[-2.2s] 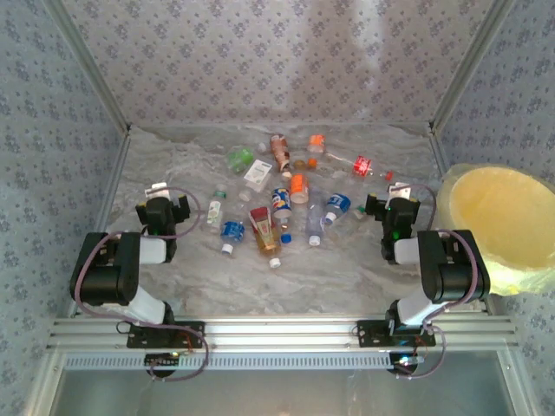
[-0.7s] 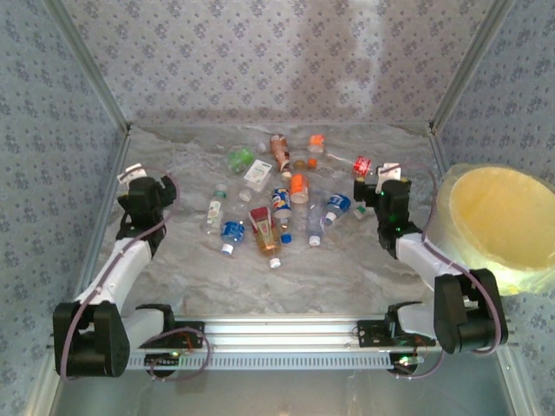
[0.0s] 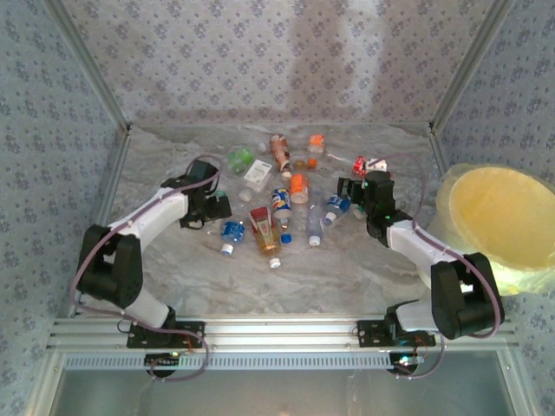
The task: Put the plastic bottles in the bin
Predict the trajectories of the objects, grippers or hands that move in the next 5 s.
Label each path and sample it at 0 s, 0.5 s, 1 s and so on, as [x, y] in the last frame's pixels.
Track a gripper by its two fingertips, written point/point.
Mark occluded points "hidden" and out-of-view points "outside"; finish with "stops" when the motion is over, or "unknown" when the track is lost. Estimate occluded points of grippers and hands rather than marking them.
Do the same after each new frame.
clear bottle with white and green label: [214, 210] [213, 208] [212, 207] [212, 195] [245, 180] [277, 183] [292, 184] [305, 184] [372, 162] hidden hidden
robot's left gripper: [194, 220]/[223, 213] [194, 220]/[218, 216] [199, 222]/[218, 220] [197, 215]/[214, 213] [238, 193]/[253, 197] [273, 196]/[285, 203] [278, 196]/[290, 204] [260, 187]/[284, 200] [199, 191]/[225, 182] [196, 195]/[220, 181] [197, 193]/[220, 180]
robot's right gripper: [346, 179]/[376, 182] [345, 179]/[376, 181] [339, 180]/[371, 180] [333, 181]/[365, 182] [306, 172]/[328, 181] [282, 166]/[299, 174] [287, 164]/[294, 167] [302, 162]/[311, 165] [366, 143]/[380, 142] [476, 134]/[496, 138] [493, 168]/[510, 175]

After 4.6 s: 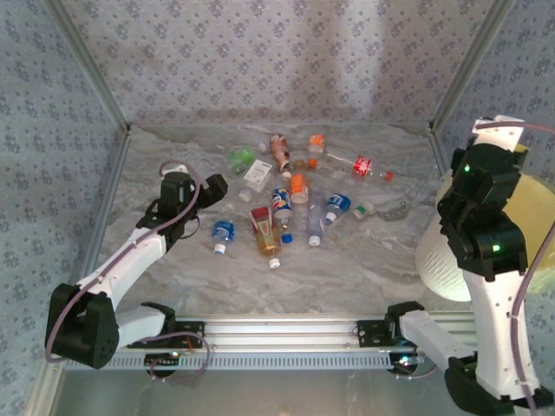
water bottle with blue label: [225, 227] [224, 227] [223, 227] [223, 227] [223, 227] [224, 227] [224, 228] [223, 221] [221, 209] [237, 195] [252, 186]
white bin with yellow liner: [492, 231] [490, 231] [480, 232] stops
robot's left gripper: [196, 194]/[220, 181] [196, 193]/[220, 180] [194, 198]/[218, 185] [189, 201]/[214, 187] [184, 214]/[211, 202] [203, 227]/[232, 223] [213, 232]/[240, 234] [217, 228]/[236, 230] [216, 213]/[234, 215] [235, 190]/[250, 194] [256, 186]/[266, 193]
robot's right gripper: [493, 141]/[513, 147] [481, 172]/[497, 179] [458, 167]/[472, 174] [455, 161]/[493, 182] [431, 148]/[471, 164] [343, 151]/[379, 146] [314, 160]/[350, 151] [315, 163]/[350, 155] [298, 172]/[332, 171] [264, 169]/[290, 164] [252, 164]/[271, 161]

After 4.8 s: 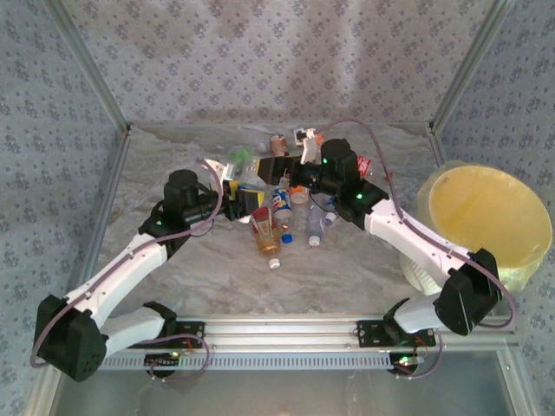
water bottle with blue label: [249, 186] [256, 185] [269, 183] [307, 179] [345, 176] [380, 170] hidden hidden hidden hidden hidden
robot's left gripper: [251, 187]/[262, 193] [262, 185]/[270, 193] [261, 182]/[275, 193] [240, 178]/[262, 187] [218, 178]/[245, 179] [206, 182]/[234, 178] [206, 185]/[234, 179] [206, 184]/[233, 178] [208, 186]/[235, 179] [208, 188]/[234, 181] [202, 193]/[228, 184]
robot's right gripper: [257, 163]/[278, 161] [252, 165]/[269, 163] [258, 164]/[269, 163] [285, 161]/[299, 160] [330, 157]/[350, 154] [392, 137]/[419, 135] [469, 122]/[500, 128] [509, 160]/[535, 171] [509, 192]/[540, 208] [489, 176]/[531, 193] [406, 140]/[449, 147]

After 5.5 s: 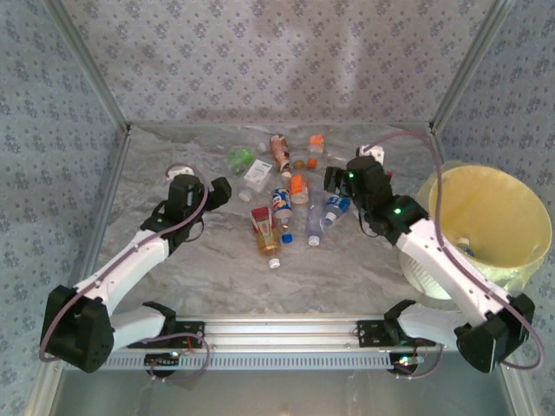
clear bottle with green neck band: [349, 222] [349, 222] [349, 222] [349, 223] [353, 225] [352, 221] [356, 190] [361, 158] [408, 151] [483, 161] hidden
robot's left gripper: [196, 195]/[222, 183] [187, 201]/[213, 188] [183, 205]/[209, 191] [182, 206]/[208, 192] [182, 208]/[207, 194] [182, 209]/[208, 194] [186, 210]/[212, 195] [190, 201]/[213, 186] [198, 191]/[220, 176] [212, 191]/[232, 177] [230, 177]/[249, 163]
robot's right gripper: [335, 171]/[370, 177] [340, 195]/[367, 213] [338, 211]/[360, 232] [341, 220]/[363, 239] [348, 226]/[364, 239] [343, 220]/[358, 228] [337, 194]/[354, 198] [338, 160]/[358, 160] [385, 145]/[409, 147] [466, 165]/[490, 176] [469, 211]/[489, 226]

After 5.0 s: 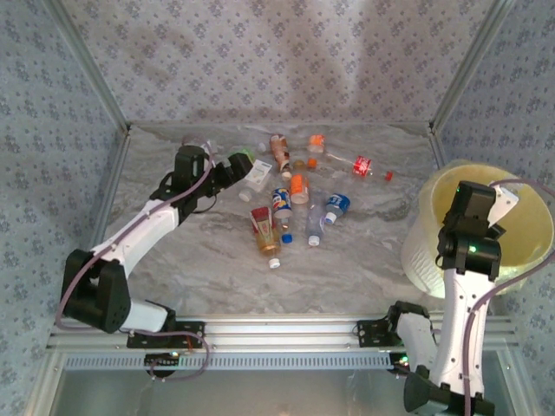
amber bottle with red label: [266, 235] [266, 235] [266, 235] [266, 235] [266, 235] [266, 235] [266, 235] [265, 237] [264, 221] [262, 186] [276, 183]
robot's left gripper: [230, 176]/[250, 163] [238, 178]/[257, 164] [235, 180]/[255, 166] [225, 190]/[247, 176] [229, 215]/[255, 202] [242, 241]/[271, 234] [250, 249]/[279, 244] [254, 251]/[274, 249] [255, 237]/[273, 237] [252, 203]/[268, 209] [266, 195]/[280, 205]
robot's right gripper: [469, 212]/[489, 227] [469, 220]/[495, 245] [465, 211]/[498, 240] [434, 168]/[471, 190] [356, 157]/[391, 159] [341, 165]/[378, 166] [344, 165]/[381, 167] [342, 166]/[378, 168] [319, 181]/[350, 182] [292, 185]/[315, 184] [278, 167]/[295, 171]

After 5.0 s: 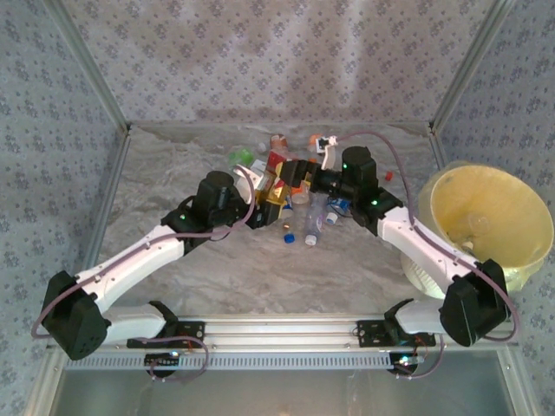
amber bottle with red label: [276, 183] [288, 185] [322, 181] [397, 171] [442, 165] hidden hidden hidden hidden hidden hidden
robot's left gripper: [266, 195]/[280, 205] [272, 196]/[287, 208] [274, 189]/[296, 208] [243, 177]/[272, 188] [236, 177]/[266, 183] [239, 176]/[268, 178] [231, 181]/[261, 180] [213, 187]/[242, 180] [222, 184]/[250, 182] [233, 182]/[259, 188] [241, 181]/[265, 191]
robot's right gripper: [278, 168]/[295, 172] [279, 164]/[290, 168] [300, 160]/[313, 164] [376, 138]/[402, 140] [480, 149]/[514, 161] [519, 192]/[549, 208] [512, 206]/[553, 231] [473, 176]/[515, 200] [410, 154]/[444, 167] stops

